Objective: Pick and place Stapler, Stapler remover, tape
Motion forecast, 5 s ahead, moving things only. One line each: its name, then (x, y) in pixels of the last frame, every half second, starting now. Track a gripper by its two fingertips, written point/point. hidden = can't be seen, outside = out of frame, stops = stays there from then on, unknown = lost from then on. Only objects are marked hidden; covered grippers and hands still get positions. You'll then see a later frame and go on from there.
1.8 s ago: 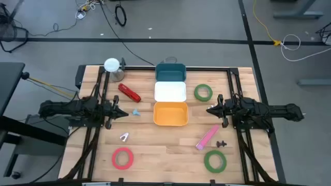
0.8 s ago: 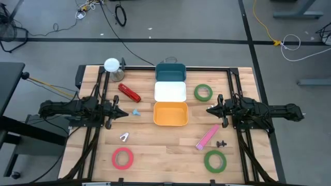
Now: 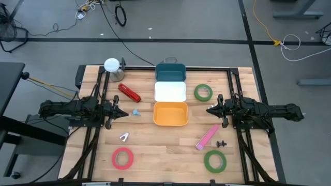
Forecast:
robot's left gripper: (128, 115)/(128, 115) (128, 115)/(128, 115) (128, 115)/(128, 115) (128, 115)/(128, 115) (128, 115)/(128, 115) (128, 115)/(128, 115) (128, 111)/(128, 112) (128, 110)/(128, 110) (123, 103)/(123, 103) (120, 94)/(120, 94) (127, 91)/(127, 91)

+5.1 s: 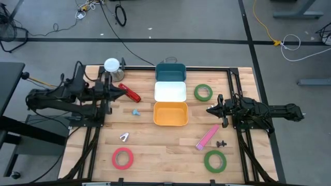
robot's left gripper: (128, 91)/(128, 91) (133, 90)/(133, 90) (143, 89)/(143, 89) (148, 85)/(148, 85) (147, 87)/(147, 87) (143, 88)/(143, 88) (134, 88)/(134, 92) (136, 86)/(133, 96) (133, 90)/(129, 99) (129, 89)/(126, 98) (129, 89)/(126, 98)

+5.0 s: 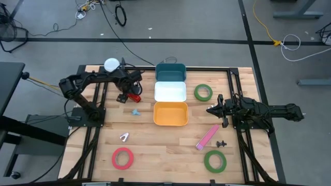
red stapler: (129, 93) (129, 93) (129, 94) (130, 94) (132, 91) (139, 88) (150, 87) (159, 87) (165, 94) (168, 107) (169, 115)
robot's left gripper: (129, 89)/(126, 98) (129, 91)/(126, 97) (129, 92)/(127, 96) (128, 92)/(126, 96) (130, 88)/(128, 92) (140, 85)/(139, 90) (150, 83)/(149, 88) (158, 84)/(159, 89) (163, 92)/(162, 97) (167, 107)/(165, 110) (169, 114)/(167, 118)

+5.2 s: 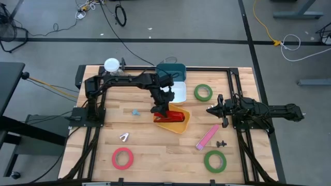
robot's left gripper: (169, 114)/(167, 117) (170, 114)/(168, 117) (170, 110)/(167, 116) (169, 106)/(166, 112) (163, 96)/(160, 105) (160, 99)/(158, 104) (164, 109)/(162, 112) (169, 115)/(169, 115) (174, 114)/(174, 114) (171, 99)/(171, 99) (156, 95)/(156, 95)

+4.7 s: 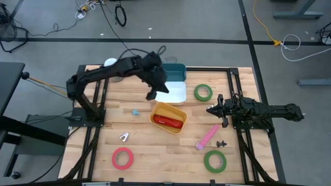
robot's left gripper: (168, 93)/(168, 93) (153, 99)/(153, 99) (145, 106)/(145, 106) (140, 109)/(140, 109) (139, 112)/(139, 112) (135, 118)/(134, 120) (135, 113)/(133, 118) (137, 111)/(135, 115) (139, 111)/(138, 115) (140, 110)/(137, 117) (141, 108)/(138, 115)

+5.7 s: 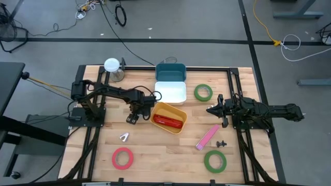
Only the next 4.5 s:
robot's left gripper: (139, 111)/(136, 118) (139, 112)/(137, 117) (139, 112)/(137, 117) (139, 112)/(137, 117) (137, 113)/(136, 117) (141, 111)/(140, 113) (141, 106)/(140, 108) (136, 102)/(138, 110) (123, 100)/(128, 109) (118, 99)/(124, 107)

